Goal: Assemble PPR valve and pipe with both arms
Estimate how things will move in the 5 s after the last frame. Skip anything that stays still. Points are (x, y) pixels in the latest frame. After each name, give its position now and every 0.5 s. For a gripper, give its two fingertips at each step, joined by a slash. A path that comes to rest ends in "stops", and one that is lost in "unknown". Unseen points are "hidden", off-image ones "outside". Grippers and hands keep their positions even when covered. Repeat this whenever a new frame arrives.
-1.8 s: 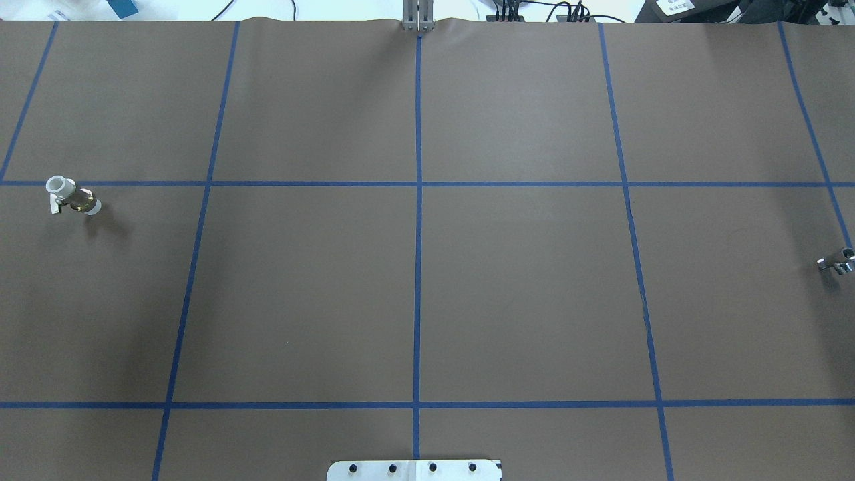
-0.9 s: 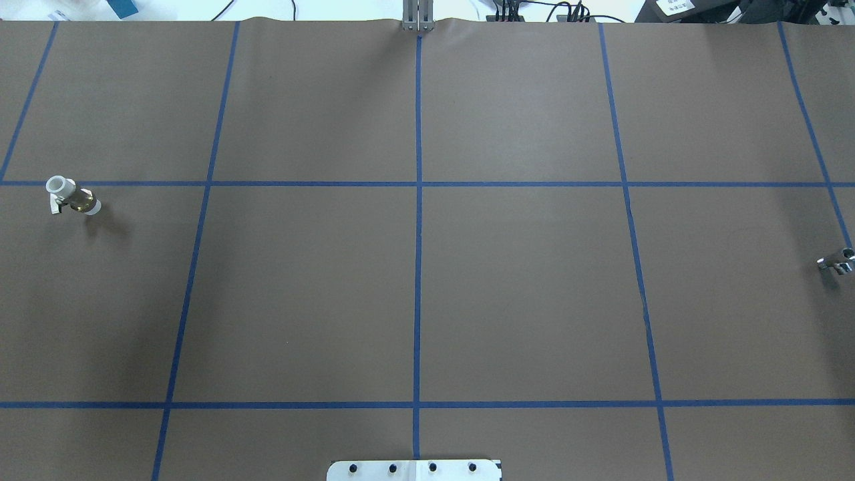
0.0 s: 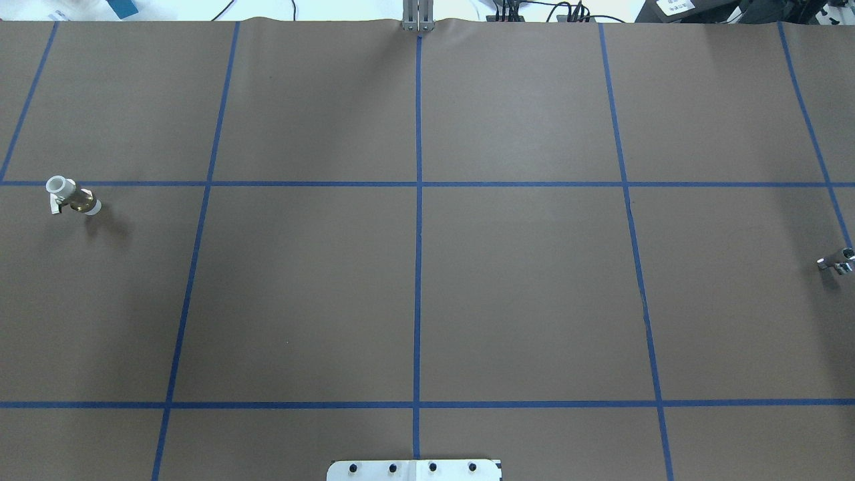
white and brass PPR valve: (73, 196) (73, 196) (73, 196) (73, 196) (73, 196) (73, 196) (73, 196) (79, 191) (119, 159) (286, 182) (361, 195)
robot's left gripper: outside (0, 175)/(52, 182) (30, 180)/(80, 186) (32, 182)/(81, 189) (36, 183)/(82, 190) (46, 187)/(82, 193) (52, 191)/(82, 196) (58, 188)/(82, 192) (97, 152)/(124, 155) (269, 177)/(299, 176) (382, 189)/(410, 187)

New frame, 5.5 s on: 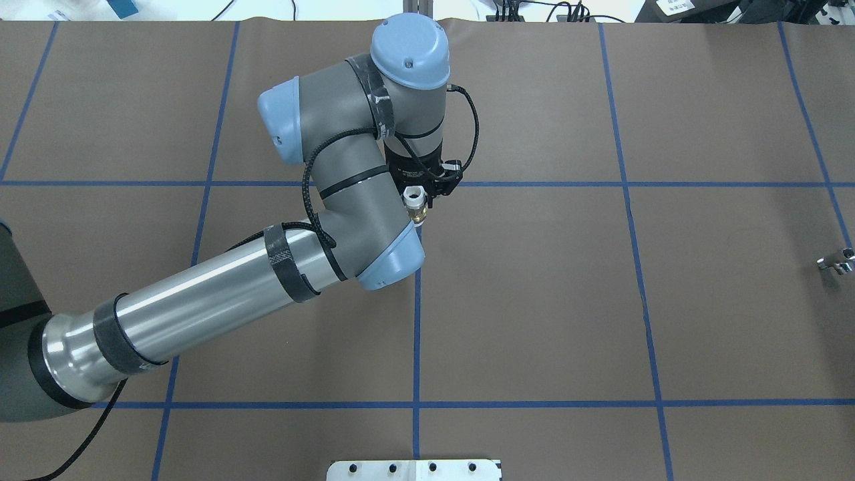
white and brass PPR valve: (415, 206) (419, 217) (419, 219) (419, 221) stops
robot's left gripper: (401, 206)/(427, 206) (405, 213)/(431, 213) (405, 215)/(430, 215) (406, 220)/(431, 220) (405, 223)/(432, 223) (397, 223)/(442, 223) (368, 189)/(423, 189) (259, 181)/(316, 188) (232, 184)/(290, 193) stops
robot's right gripper: outside outside outside outside outside outside outside outside outside (851, 263)/outside (838, 261)/outside

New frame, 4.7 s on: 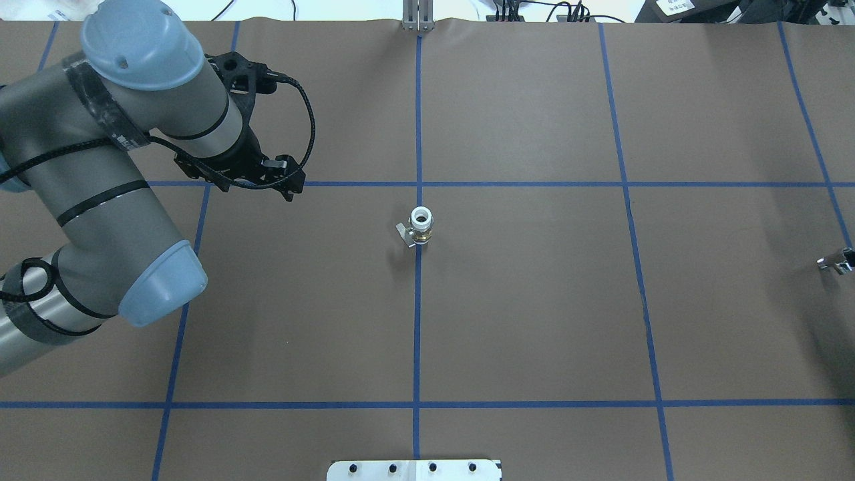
robot's right gripper: (843, 263)/outside (832, 258)/outside (819, 261)/outside (812, 266)/(848, 252) (812, 271)/(839, 259) (815, 270)/(834, 263) stops

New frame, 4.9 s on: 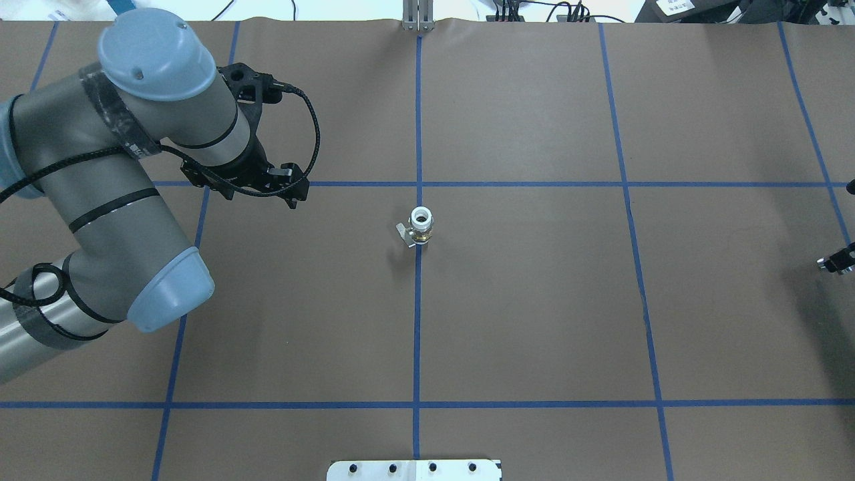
chrome pipe fitting: (836, 262) (838, 261) (843, 230) (777, 156) (685, 100) (549, 137) (442, 173) (416, 192) (416, 196) stops
robot's left gripper: (234, 194)/(291, 202) (234, 194)/(291, 203) (234, 194)/(291, 203) (232, 193)/(290, 202) (216, 194)/(274, 204) (185, 192)/(243, 205) (174, 196)/(232, 208) stops
robot's right gripper: (820, 270)/(836, 262) (824, 267)/(835, 262) (831, 244)/(842, 240) (792, 137)/(807, 136) (666, 100)/(683, 100) (514, 142)/(531, 145) (426, 181)/(442, 184) (402, 200)/(418, 203) (406, 202)/(422, 205) stops

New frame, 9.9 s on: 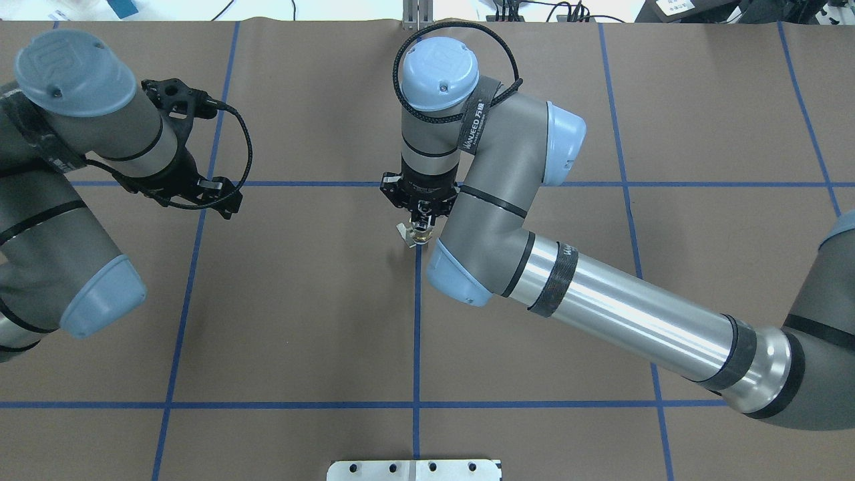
robot's left gripper: (170, 200)/(227, 213) (170, 200)/(227, 213) (170, 200)/(227, 213) (168, 198)/(225, 210) (70, 150)/(127, 167) outside outside outside outside outside outside
robot's right gripper: (412, 219)/(427, 222) (411, 219)/(427, 222) (403, 217)/(434, 222) (391, 201)/(443, 212) (501, 146)/(565, 159) (766, 142)/(832, 128) outside outside outside outside outside

